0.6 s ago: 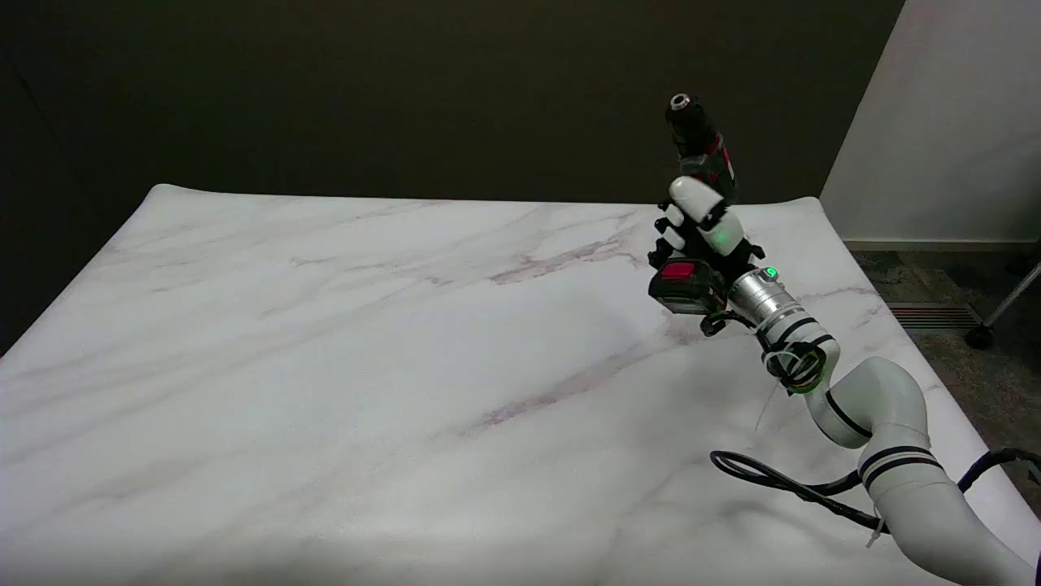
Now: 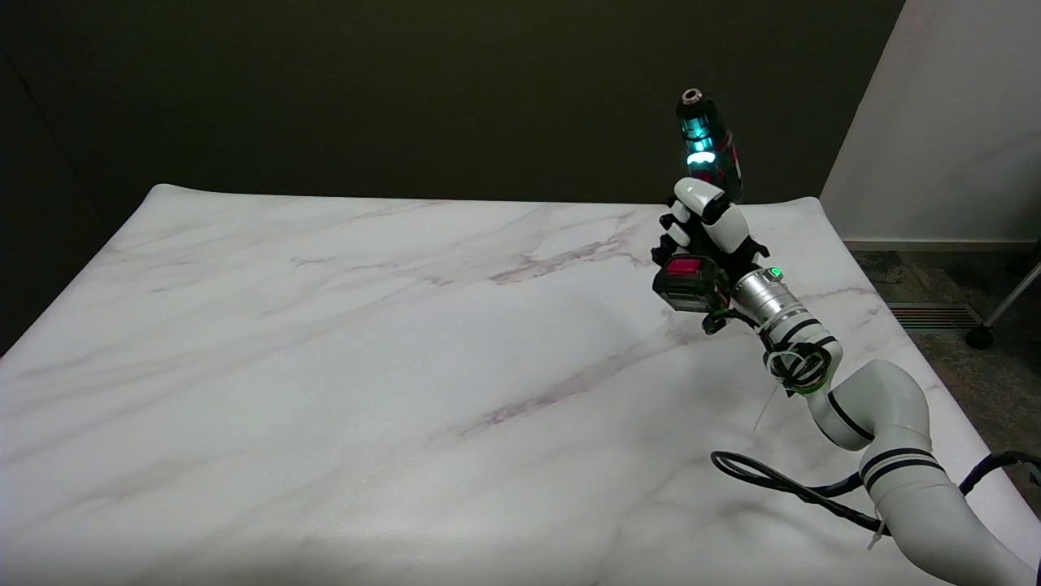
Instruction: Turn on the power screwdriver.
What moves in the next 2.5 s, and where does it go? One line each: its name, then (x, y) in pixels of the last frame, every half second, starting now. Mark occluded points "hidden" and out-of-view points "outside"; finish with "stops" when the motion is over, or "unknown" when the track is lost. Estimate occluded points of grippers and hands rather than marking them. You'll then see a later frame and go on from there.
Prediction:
black and red power screwdriver: (701, 207) (705, 205) (708, 203) (712, 202) (719, 205) (725, 208)

